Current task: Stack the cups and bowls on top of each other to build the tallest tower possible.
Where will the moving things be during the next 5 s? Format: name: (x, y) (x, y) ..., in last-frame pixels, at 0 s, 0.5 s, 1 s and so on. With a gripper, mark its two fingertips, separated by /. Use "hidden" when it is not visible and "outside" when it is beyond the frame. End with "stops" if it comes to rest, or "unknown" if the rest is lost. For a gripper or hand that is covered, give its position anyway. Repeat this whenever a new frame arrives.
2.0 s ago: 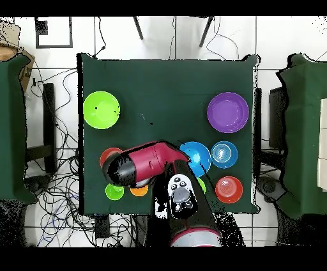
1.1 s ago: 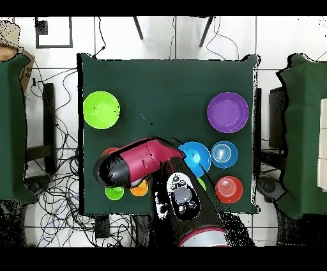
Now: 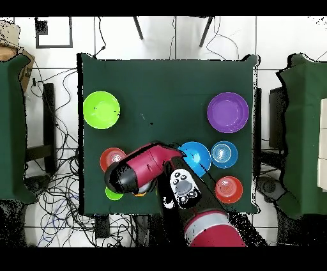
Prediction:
gripper: (142, 175)/(149, 169) (139, 182)/(146, 175) (140, 186)/(147, 179) (141, 187)/(147, 180) (142, 190)/(149, 183) (143, 190)/(149, 183) (144, 191)/(150, 184) (147, 187)/(147, 187) (148, 186)/(148, 186) (148, 182)/(148, 182) (149, 178)/(149, 178)

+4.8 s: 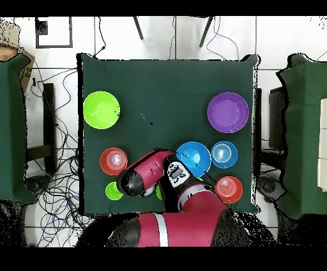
orange cup: hidden hidden hidden (143, 177) (140, 174) (133, 167) hidden hidden hidden hidden hidden
gripper: (149, 179)/(149, 179) (149, 174)/(149, 174) (149, 171)/(149, 171) (149, 170)/(149, 170) (147, 168)/(147, 168) (140, 159)/(140, 159) (136, 150)/(136, 150) (135, 144)/(135, 144) (140, 140)/(140, 140) (146, 137)/(146, 137) (149, 137)/(149, 137)

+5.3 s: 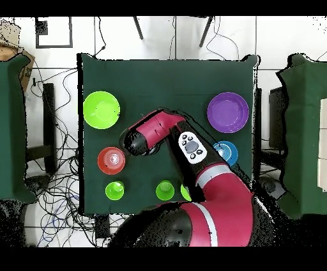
gripper: (149, 135)/(149, 135) (149, 136)/(149, 136) (152, 135)/(152, 135) (153, 130)/(153, 130) (156, 127)/(156, 127) (161, 123)/(161, 123) (163, 124)/(163, 124) (163, 124)/(163, 124) (163, 123)/(163, 123) stops

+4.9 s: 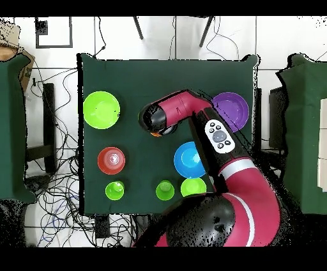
gripper: (163, 120)/(163, 120) (163, 120)/(163, 120) (163, 120)/(163, 120) (160, 123)/(166, 116) (161, 121)/(167, 114) (158, 122)/(164, 114) (158, 119)/(165, 111) (164, 114)/(171, 106) (164, 113)/(171, 104) (158, 115)/(165, 107) (158, 117)/(165, 109)

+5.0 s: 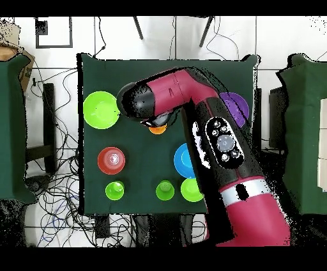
gripper: (158, 118)/(166, 110) (164, 122)/(174, 114) (156, 133)/(165, 124) (147, 144)/(156, 136) (139, 151)/(147, 143) (133, 154)/(141, 146) (132, 154)/(140, 147) (129, 151)/(137, 144) (124, 148)/(133, 142) (122, 151)/(131, 146) (122, 156)/(131, 151)

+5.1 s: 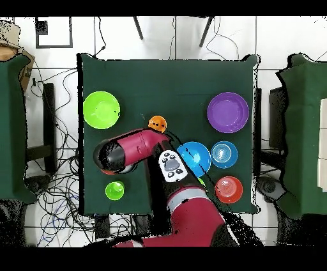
red bowl: (111, 161) (111, 161) (111, 161) (112, 161) (113, 161) (114, 162) (115, 162) (116, 161) (117, 160) (119, 157) (123, 153)
gripper: (122, 156)/(131, 152) (124, 159)/(133, 154) (125, 159)/(133, 154) (126, 160)/(133, 156) (126, 160)/(134, 156) (127, 160)/(134, 155) (127, 159)/(135, 154) (131, 154)/(131, 154) (130, 152)/(130, 152) (130, 149)/(130, 149) (139, 146)/(139, 146)

